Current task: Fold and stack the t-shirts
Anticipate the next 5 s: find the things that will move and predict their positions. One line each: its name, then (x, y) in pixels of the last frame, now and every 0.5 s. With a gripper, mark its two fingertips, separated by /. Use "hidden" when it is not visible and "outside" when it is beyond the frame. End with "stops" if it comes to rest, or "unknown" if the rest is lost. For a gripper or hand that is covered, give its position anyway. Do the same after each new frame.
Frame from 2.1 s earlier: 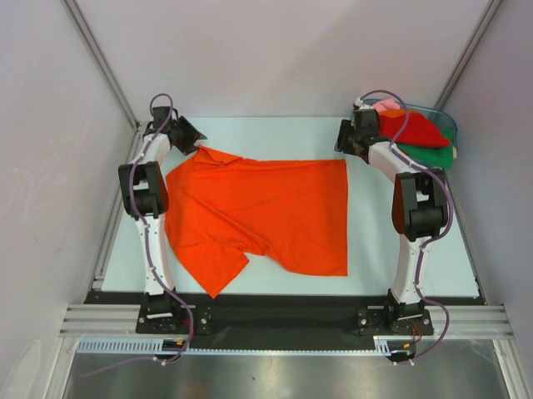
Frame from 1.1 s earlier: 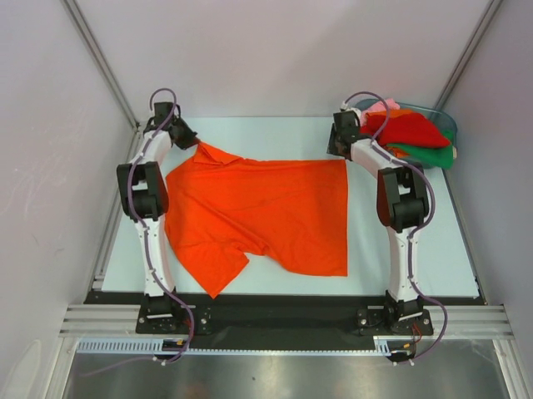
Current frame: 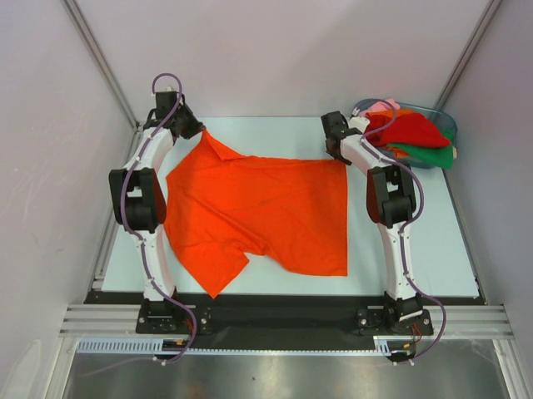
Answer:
orange t-shirt: (254, 212) (254, 212) (254, 212) (253, 211) (255, 215) (254, 221) stops
robot's left gripper: (204, 128)/(204, 128) (205, 127)/(205, 127) (205, 127)/(205, 127) (196, 125)/(196, 125) (188, 153)/(188, 153) (178, 172)/(178, 172) (177, 197)/(177, 197) (161, 206)/(174, 191) (179, 188)/(189, 179) (177, 175)/(185, 168) (181, 170)/(181, 170)
robot's right gripper: (339, 154)/(350, 160) (338, 159)/(348, 165) (343, 159)/(343, 159) (344, 157)/(344, 157) (344, 151)/(344, 151) (343, 167)/(343, 167) (338, 178)/(338, 178) (351, 182)/(368, 186) (335, 179)/(350, 182) (335, 181)/(349, 184) (338, 180)/(345, 181)

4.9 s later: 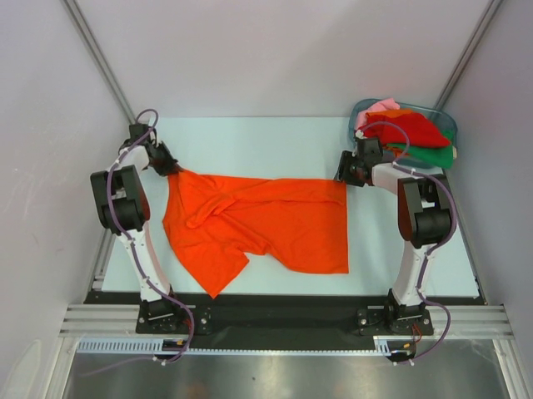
robot's left gripper: (181, 171)/(181, 171) (180, 167)/(180, 167) (159, 174)/(173, 161) (184, 222)/(192, 212) (187, 219)/(194, 211) (194, 219)/(198, 214) (197, 215)/(197, 215) (191, 207)/(191, 207) stops
robot's right gripper: (336, 179)/(346, 182) (349, 176)/(349, 176) (352, 175)/(367, 179) (263, 193)/(272, 195) (231, 207)/(237, 209) (225, 203)/(230, 206) (225, 206)/(225, 207) (225, 205)/(225, 205) (225, 211)/(229, 213) (222, 207)/(227, 208) (228, 209)/(228, 209)

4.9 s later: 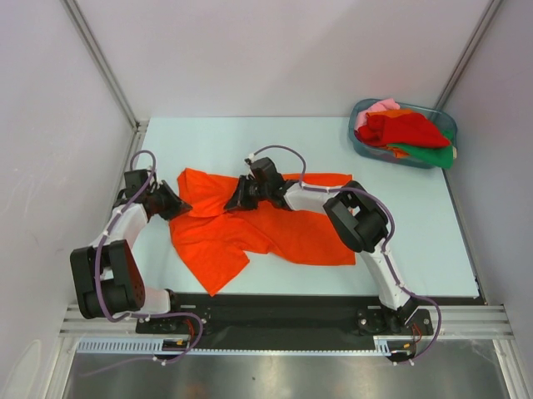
orange t-shirt: (259, 221) (259, 221) (259, 221) (259, 221) (259, 221) (251, 216) (249, 214) (249, 214) (249, 214) (251, 214) (261, 212)
robot's left gripper: (191, 207)/(191, 207) (188, 208)/(188, 208) (170, 214)/(184, 201) (169, 180)/(185, 170) (185, 178)/(188, 176) (173, 168)/(175, 166) (156, 175)/(172, 165) (180, 220)/(194, 208) (172, 211)/(187, 199) (175, 213)/(188, 201) (176, 243)/(188, 228)
robot's right gripper: (227, 208)/(227, 208) (230, 212)/(231, 212) (241, 216)/(249, 219) (312, 164)/(319, 167) (334, 171)/(341, 176) (334, 183)/(341, 186) (335, 181)/(344, 185) (335, 190)/(344, 192) (337, 185)/(344, 187) (344, 183)/(344, 183) (354, 180)/(368, 182)

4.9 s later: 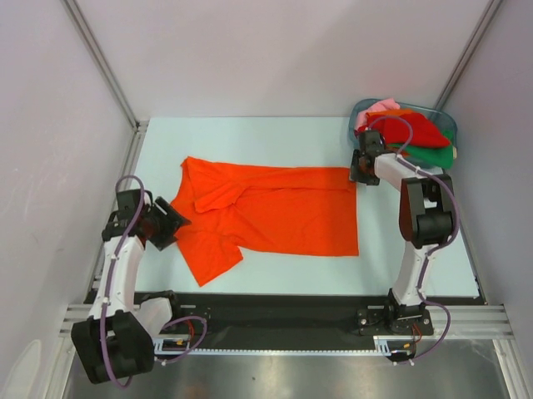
orange t-shirt: (261, 212) (261, 212) (261, 212) (261, 212) (261, 211) (262, 210) (262, 210) (262, 210) (263, 209) (264, 198) (265, 191)
robot's left gripper: (176, 238)/(189, 223) (183, 264)/(198, 250) (183, 275)/(194, 266) (187, 273)/(194, 267) (193, 265)/(193, 265) (195, 253)/(195, 253) (194, 253)/(194, 253) (193, 253)/(193, 253) (190, 243)/(190, 243) (188, 201)/(188, 201) (185, 180)/(185, 180)
robot's right gripper: (354, 181)/(367, 183) (323, 180)/(337, 179) (333, 204)/(347, 203) (335, 214)/(349, 214) (347, 236)/(362, 239) (357, 247)/(367, 254) (354, 250)/(363, 257) (358, 253)/(358, 253) (359, 252)/(359, 252) (349, 216)/(349, 216) (350, 196)/(350, 196)

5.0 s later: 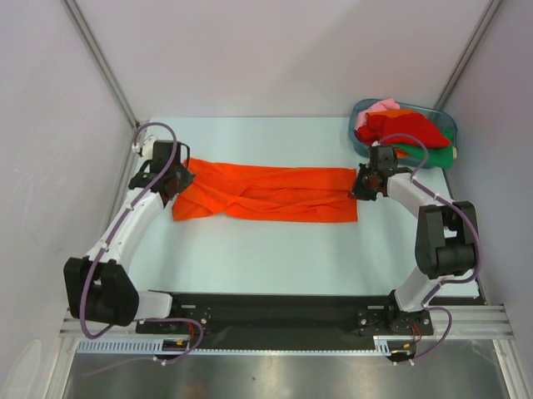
robot's left gripper: (187, 179)/(187, 179) (189, 174)/(189, 174) (193, 168)/(193, 168) (197, 161)/(197, 161) (201, 163)/(201, 163) (191, 156)/(205, 148) (160, 218)/(173, 201) (173, 223)/(183, 209) (178, 213)/(180, 209) (174, 206)/(174, 206) (162, 204)/(171, 194)
robot's right gripper: (350, 196)/(350, 196) (351, 196)/(351, 196) (353, 190)/(353, 190) (355, 190)/(355, 190) (355, 191)/(355, 191) (357, 182)/(364, 185) (340, 203)/(350, 208) (344, 211)/(354, 217) (349, 212)/(359, 219) (354, 214)/(354, 214) (353, 202)/(365, 206)

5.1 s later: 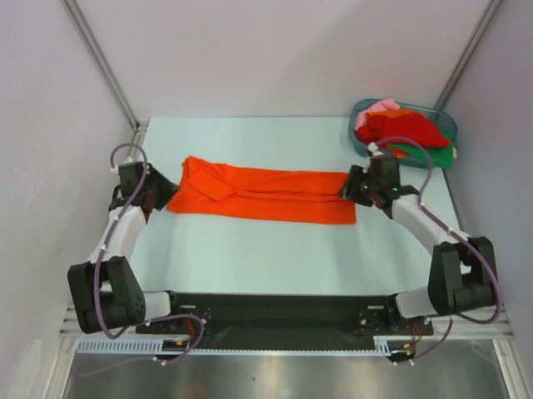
robot's left gripper: (171, 197)/(179, 188) (207, 185)/(213, 181) (219, 183)/(224, 178) (224, 180)/(230, 176) (231, 182)/(237, 178) (233, 184)/(238, 179) (232, 181)/(238, 177) (232, 181)/(237, 177) (228, 177)/(235, 172) (226, 190)/(233, 185) (175, 219)/(187, 203)
robot's right gripper: (339, 194)/(351, 198) (258, 198)/(258, 198) (240, 196)/(240, 196) (236, 192)/(236, 192) (242, 182)/(242, 182) (254, 181)/(254, 181) (266, 203)/(266, 203) (279, 190)/(279, 190) (305, 183)/(305, 183) (337, 196)/(337, 196) (334, 201)/(347, 204)

